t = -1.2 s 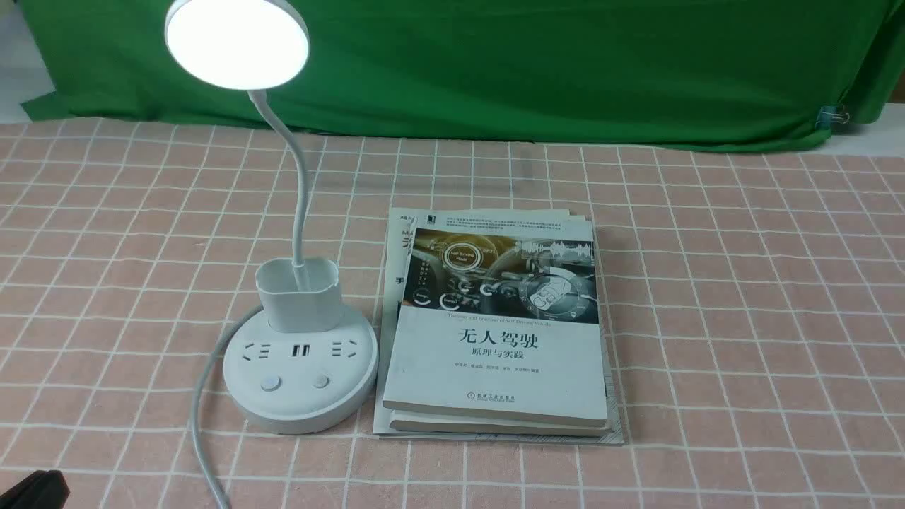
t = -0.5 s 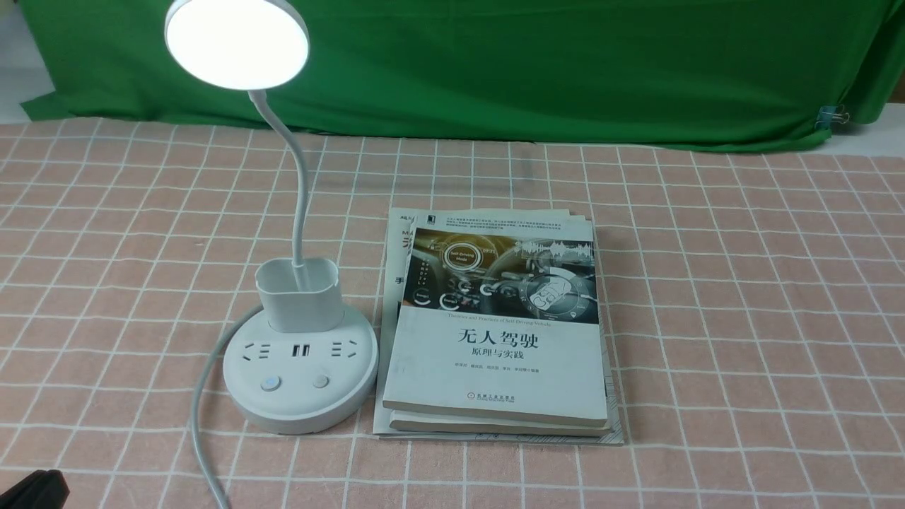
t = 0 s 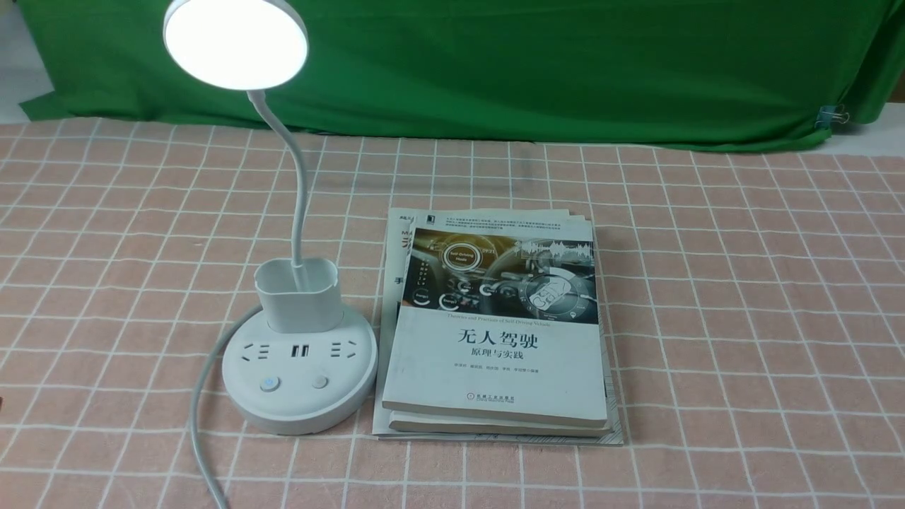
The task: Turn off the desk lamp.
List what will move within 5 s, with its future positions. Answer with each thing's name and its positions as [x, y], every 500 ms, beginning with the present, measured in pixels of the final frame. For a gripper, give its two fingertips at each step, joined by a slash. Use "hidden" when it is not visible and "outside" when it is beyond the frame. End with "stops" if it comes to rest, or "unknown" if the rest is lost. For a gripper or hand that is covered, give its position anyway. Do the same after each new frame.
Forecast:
robot's left gripper: outside [84, 399]/[84, 399] [246, 444]/[246, 444] [319, 357]/[320, 357] [329, 372]/[329, 372] [329, 376]/[330, 376] [323, 350]/[323, 350] [325, 374]/[326, 374] [323, 354]/[323, 355] [325, 368]/[325, 369] [332, 369]/[332, 369]

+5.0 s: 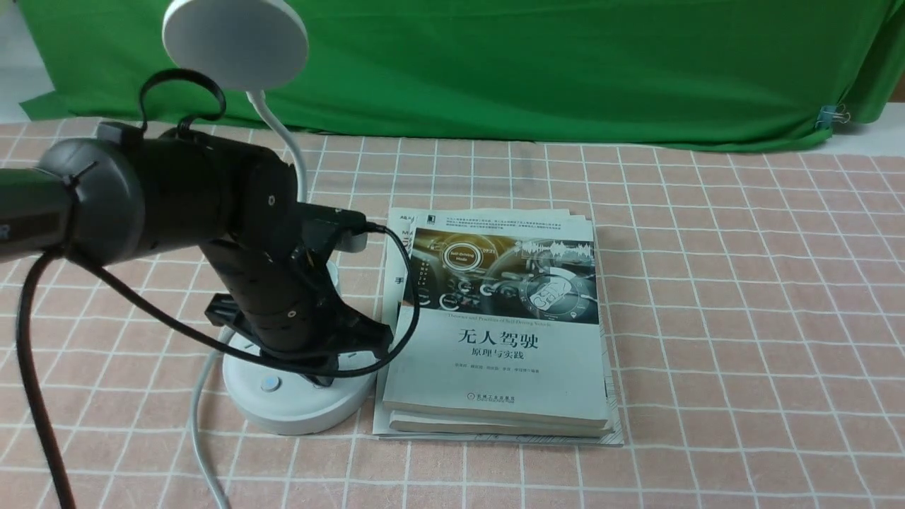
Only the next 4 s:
robot's left gripper: [332, 369]/[332, 369] [323, 342]/[323, 342] [225, 364]/[225, 364] [146, 428]/[146, 428] [121, 416]/[121, 416] outside [8, 475]/[9, 475] stops

